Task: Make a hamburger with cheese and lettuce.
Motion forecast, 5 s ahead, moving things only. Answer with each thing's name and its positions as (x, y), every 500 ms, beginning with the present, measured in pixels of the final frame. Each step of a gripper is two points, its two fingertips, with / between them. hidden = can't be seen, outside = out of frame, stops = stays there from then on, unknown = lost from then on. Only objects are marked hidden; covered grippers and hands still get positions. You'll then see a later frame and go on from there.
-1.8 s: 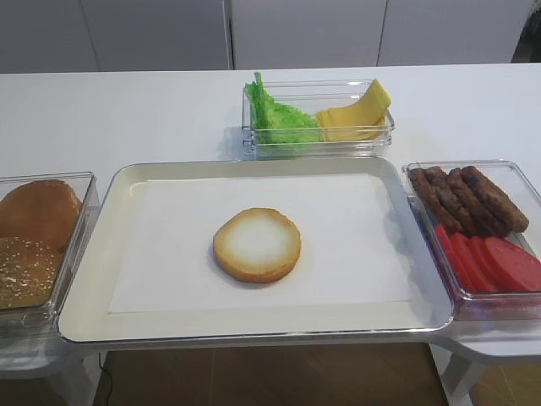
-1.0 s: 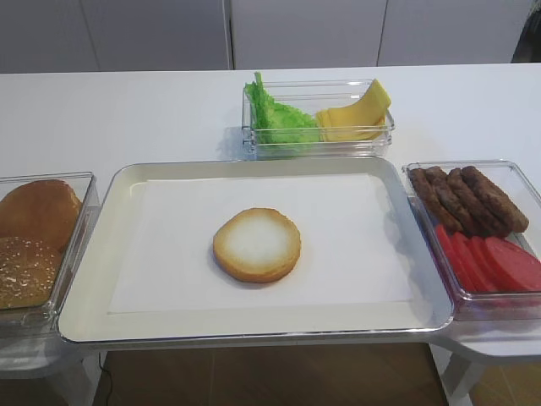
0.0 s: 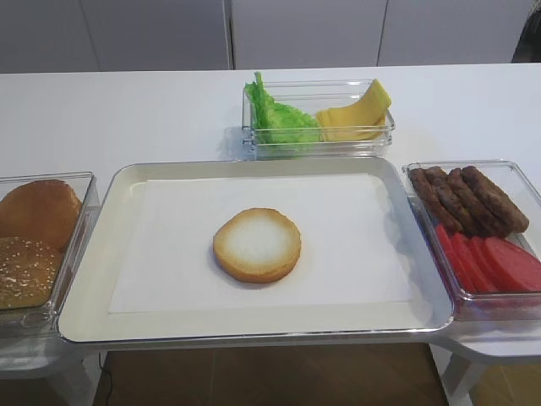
green lettuce leaf: (277, 117) (277, 117) (277, 117) (277, 117) (277, 117) (277, 117) (277, 117) (277, 117) (275, 111) (276, 84) (299, 51)
robot's right gripper: outside outside (533, 30)/outside (361, 10)/(394, 22) (264, 51)/(291, 60) (244, 75)/(270, 83) (249, 84)/(262, 88) (254, 90)/(257, 91) (254, 89)/(256, 89) (265, 50)/(267, 50) outside

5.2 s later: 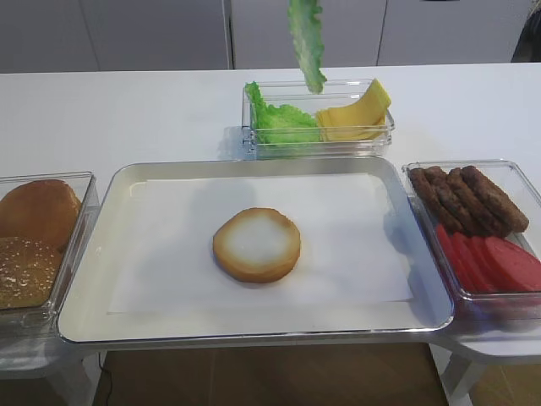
green lettuce leaf: (307, 41) (320, 118) (331, 185) (318, 211) (298, 231) (286, 225) (281, 233) (270, 239) (263, 240) stops
robot's right gripper: outside (335, 101)/(338, 102) (316, 146)/(320, 146) (305, 177)/(309, 177) (264, 197)/(268, 197) (248, 191)/(252, 191) (242, 209)/(246, 209) (224, 210)/(261, 216) (252, 201)/(296, 207) (417, 152)/(463, 148) (521, 180)/outside

